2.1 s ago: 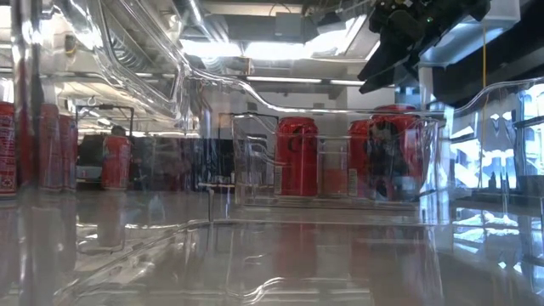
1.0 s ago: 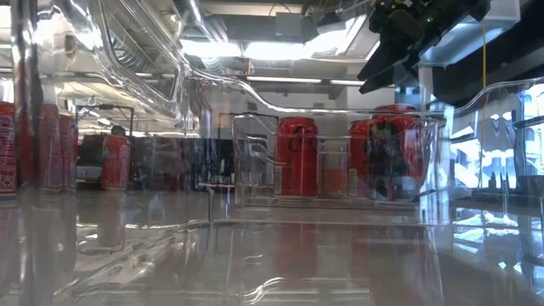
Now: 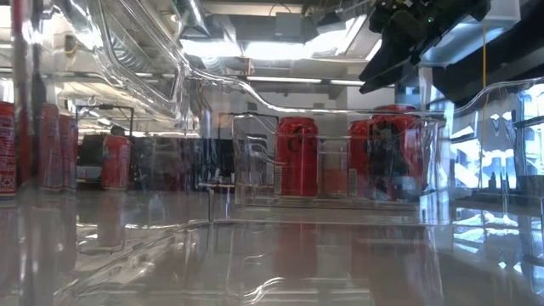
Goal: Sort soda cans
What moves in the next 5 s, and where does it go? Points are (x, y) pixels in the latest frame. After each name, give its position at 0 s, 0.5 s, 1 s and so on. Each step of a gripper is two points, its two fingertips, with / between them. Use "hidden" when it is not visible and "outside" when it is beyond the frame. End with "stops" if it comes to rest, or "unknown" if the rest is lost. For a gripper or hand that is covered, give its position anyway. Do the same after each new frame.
red Coca-Cola can: hidden (163, 48) (252, 85) (269, 128) (305, 150) (319, 162) (318, 170) (316, 177) stops
red Coca-Cola can: (297, 158) (297, 158) (299, 158) (307, 157) stops
robot's left gripper: outside (171, 51)/(165, 14) (248, 84)/(254, 68) (260, 125)/(261, 117) (272, 130)/(275, 121) (272, 121)/(278, 110) (300, 107)/(312, 93) (301, 107)/(311, 98) (289, 117)/(298, 109) (277, 135)/(291, 116) (282, 167)/(298, 152)
robot's right gripper: (359, 80)/(360, 93) (359, 80)/(361, 93) (359, 80)/(361, 93) (359, 79)/(362, 94) (358, 78)/(361, 94) (358, 78)/(361, 94) (358, 78)/(361, 93) (360, 74)/(360, 92) (361, 69)/(359, 90) (353, 63)/(352, 84) (349, 87)/(348, 105)

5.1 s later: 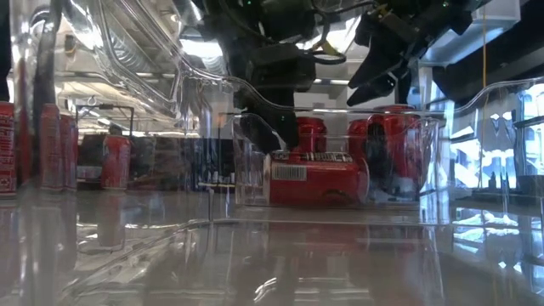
red Coca-Cola can: (316, 178) (316, 178) (316, 178) (317, 179) (304, 171) (288, 161) (271, 150) (277, 95) (284, 40) (288, 13) (289, 29)
red Coca-Cola can: (368, 159) (368, 159) (368, 159) (367, 159) (363, 159) (358, 158) (354, 158) stops
red Coca-Cola can: (396, 154) (396, 154) (396, 154) (395, 153) (389, 152) (382, 151) (376, 150) stops
clear plastic bin: (337, 162) (337, 162) (337, 162) (333, 162) (327, 162) (320, 162) (314, 162) stops
robot's left gripper: (282, 167)/(297, 152) (283, 157)/(299, 141) (278, 184)/(292, 174) (276, 182)/(290, 181) (280, 201)/(286, 194) (279, 208)/(283, 204) (268, 167)/(269, 156) (268, 89)/(270, 66) (283, 42)/(292, 14) (295, 18)/outside (295, 20)/outside
robot's right gripper: (349, 87)/(348, 105) (349, 87)/(348, 105) (350, 88)/(349, 106) (350, 88)/(349, 106) (350, 88)/(349, 106) (351, 88)/(350, 106) (350, 87)/(349, 105) (340, 51)/(336, 76) outside/(313, 31) outside outside

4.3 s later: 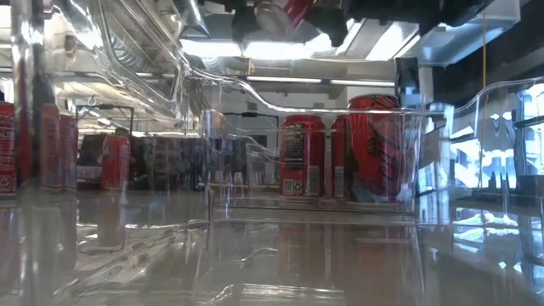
red Coca-Cola can: (287, 7) (289, 23) (290, 39) (292, 54) (284, 102) (288, 148) stops
robot's left gripper: (293, 23)/outside (295, 17)/outside (276, 40)/(286, 3) (213, 46)/(223, 15) (208, 34)/outside (209, 34)/outside (209, 33)/outside (208, 34)/outside (209, 50)/(220, 23) (166, 99)/(187, 98) (125, 124)/(150, 131)
robot's right gripper: outside/(295, 9) outside outside (269, 9)/(273, 39) (250, 63)/(263, 84) (247, 114)/(262, 127) (243, 116)/(264, 135) (262, 14)/(272, 51) (274, 16)/(282, 51) (274, 56)/(287, 71) (276, 63)/(287, 78)

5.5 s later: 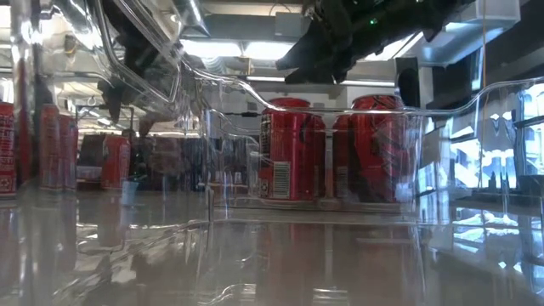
red Fanta can: (116, 162) (116, 162) (116, 162) (116, 162) (119, 162) (123, 162) (132, 162) (144, 150) (168, 102) (193, 40) (239, 10)
robot's left gripper: (118, 128)/(143, 141) (112, 136)/(137, 152) (107, 145)/(129, 164) (109, 152)/(130, 170) (111, 153)/(129, 170) (118, 155)/(140, 165) (132, 163)/(155, 167) (139, 159)/(156, 162) (168, 103)/(181, 96) (183, 53)/(194, 22) outside
robot's right gripper: (277, 67)/(286, 82) (279, 68)/(285, 86) (279, 64)/(283, 85) (279, 62)/(283, 84) (279, 62)/(283, 84) (279, 61)/(283, 84) (279, 61)/(283, 84) (289, 47)/(291, 73) (349, 30)/(341, 69) outside/(386, 27) outside/(417, 21)

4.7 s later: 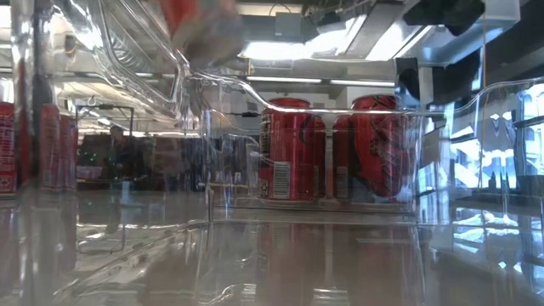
red Fanta can: (201, 15) (264, 6) (266, 75) (248, 111) (239, 107) stops
robot's left gripper: (197, 27)/outside outside (268, 95)/(281, 42) (261, 113)/(272, 63) outside outside outside outside outside outside outside
robot's right gripper: outside/(407, 22) outside/(417, 26) outside/(417, 32) outside/(417, 34) outside/(415, 34) outside/(408, 34) outside/(403, 34) stops

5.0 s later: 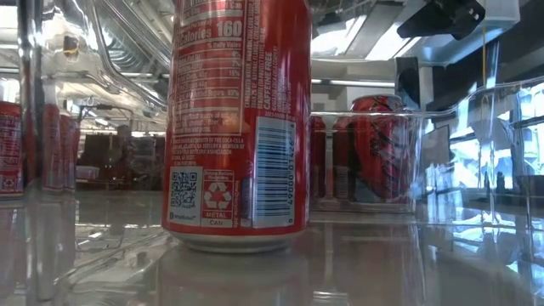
red Fanta can: (29, 149) (26, 91) hidden hidden hidden hidden (368, 66) (369, 122) stops
robot's left gripper: outside outside outside outside outside outside (358, 65)/(395, 7) (361, 107)/(398, 69) (359, 108)/(396, 68) (355, 108)/(398, 54) (298, 7)/outside
robot's right gripper: outside/(401, 35) outside/(409, 35) outside/(409, 20) outside outside outside outside outside outside outside outside

